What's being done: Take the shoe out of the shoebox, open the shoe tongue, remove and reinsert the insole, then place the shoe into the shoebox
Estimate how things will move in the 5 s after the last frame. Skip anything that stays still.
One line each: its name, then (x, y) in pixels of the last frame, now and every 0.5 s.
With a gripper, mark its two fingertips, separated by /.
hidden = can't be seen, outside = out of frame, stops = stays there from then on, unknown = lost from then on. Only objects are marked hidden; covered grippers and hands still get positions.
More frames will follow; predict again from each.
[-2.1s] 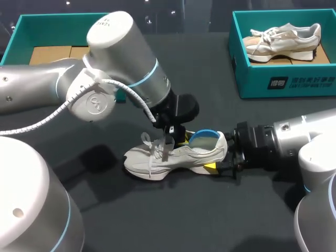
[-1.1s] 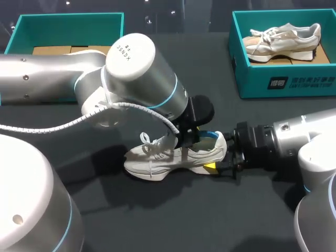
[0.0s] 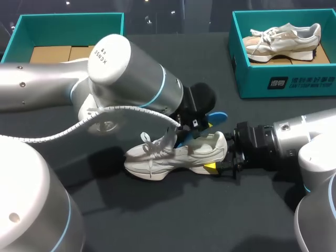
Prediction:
blue and black insole: (187, 138) (191, 141) (194, 138) (197, 134) (207, 125) (219, 104) (215, 88) (206, 91) (185, 93) (176, 98) (166, 102)
robot's left gripper: (209, 126)/(209, 127) (205, 123)/(209, 135) (204, 130)/(208, 139) (213, 129)/(214, 130) (228, 124)/(229, 125) (237, 102)/(238, 104) (234, 79)/(234, 80) (225, 79)/(226, 80) (200, 79)/(201, 80) (186, 83)/(187, 83) (181, 86)/(181, 87)

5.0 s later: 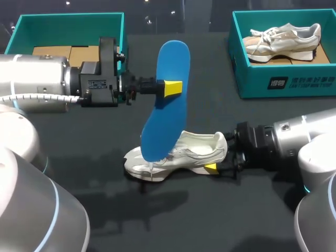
white sneaker: (176, 157) (176, 158) (176, 158) (176, 158) (176, 158) (176, 158) (176, 158) (176, 158) (176, 158) (178, 153) (181, 144)
robot's right gripper: (206, 168)/(206, 147) (218, 172)/(219, 149) (226, 167)/(226, 144) (224, 166)/(225, 142) (225, 163)/(224, 138) (219, 157)/(216, 132) (206, 147)/(201, 123) (195, 150)/(190, 126) (190, 147)/(188, 136) (192, 145)/(191, 144) (197, 137)/(197, 136)

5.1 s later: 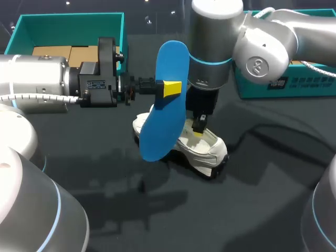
white sneaker: (181, 142) (182, 143) (187, 143) (186, 146) (184, 150) (183, 153) stops
blue and black insole: (166, 102) (166, 102) (166, 102) (166, 102) (166, 102) (166, 102) (166, 102) (166, 102) (166, 99) (166, 85) (166, 70)
robot's left gripper: (180, 86)/(181, 87) (180, 86)/(181, 87) (180, 86)/(181, 87) (180, 86)/(181, 87) (180, 86)/(181, 87) (180, 86)/(181, 87) (180, 86)/(181, 87) (180, 86)/(181, 87) (179, 85)/(180, 86) (174, 75)/(174, 77) (169, 73)/(169, 75)
robot's right gripper: (198, 137)/(198, 136) (198, 139)/(199, 138) (201, 141)/(202, 140) (195, 145)/(196, 145) (196, 152)/(197, 152) (193, 159)/(194, 159) (189, 163)/(197, 163) (185, 150)/(210, 156) (191, 133)/(211, 144) (209, 121)/(221, 138) (208, 102)/(216, 123)

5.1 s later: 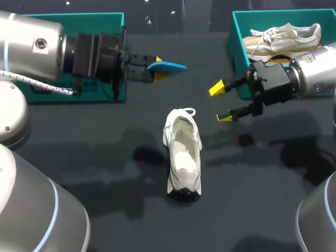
blue and black insole: (166, 67) (168, 76) (170, 84) (175, 87) (181, 88) (187, 89) (190, 89) (192, 88) (195, 92) (196, 99) (196, 108)
robot's left gripper: (170, 73)/(170, 75) (171, 77)/(171, 80) (184, 93)/(183, 95) (188, 96)/(187, 98) (194, 100)/(193, 102) (200, 101)/(200, 102) (204, 100)/(203, 101) (205, 100)/(204, 103) (183, 84)/(175, 103) (169, 76)/(156, 100) (163, 57)/(142, 81)
robot's right gripper: (209, 95)/(216, 117) (211, 91)/(215, 113) (216, 71)/(215, 95) (211, 72)/(211, 95) (197, 69)/(198, 93) (191, 76)/(191, 94) (185, 81)/(185, 88) (186, 84)/(186, 85) (190, 90)/(190, 91) (190, 94)/(190, 95) (192, 104)/(192, 106)

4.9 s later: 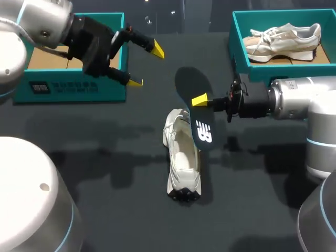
robot's left gripper: (162, 58)/(143, 82) (170, 41)/(146, 65) (185, 33)/(156, 52) (200, 42)/(167, 52) (205, 50)/(170, 52) (212, 47)/(177, 49) (196, 49)/(162, 57) (181, 53)/(151, 69) (175, 55)/(154, 77) (169, 59)/(154, 85) (175, 71)/(166, 96)

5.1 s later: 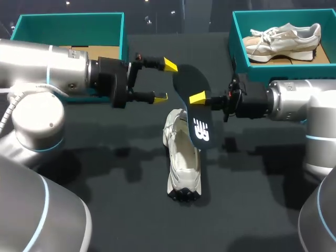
blue and black insole: (194, 106) (189, 106) (186, 106) (185, 107) (180, 109) (173, 111) (166, 113) (163, 115) (169, 119) (175, 122) (178, 124)
robot's left gripper: (176, 72)/(168, 96) (183, 83)/(180, 98) (186, 88)/(185, 96) (188, 92)/(188, 94) (184, 92)/(184, 94) (173, 96)/(172, 98) (170, 100)/(169, 102) (170, 103)/(170, 105) (176, 112)/(176, 114) (186, 130)/(186, 132) (190, 139)/(190, 141)
robot's right gripper: (189, 101)/(189, 103) (183, 101)/(183, 102) (180, 101)/(179, 103) (179, 103)/(179, 104) (188, 101)/(187, 110) (207, 98)/(204, 115) (222, 117)/(221, 122) (231, 126)/(230, 122) (247, 140)/(244, 127) (245, 165)/(240, 143) (240, 170)/(233, 146)

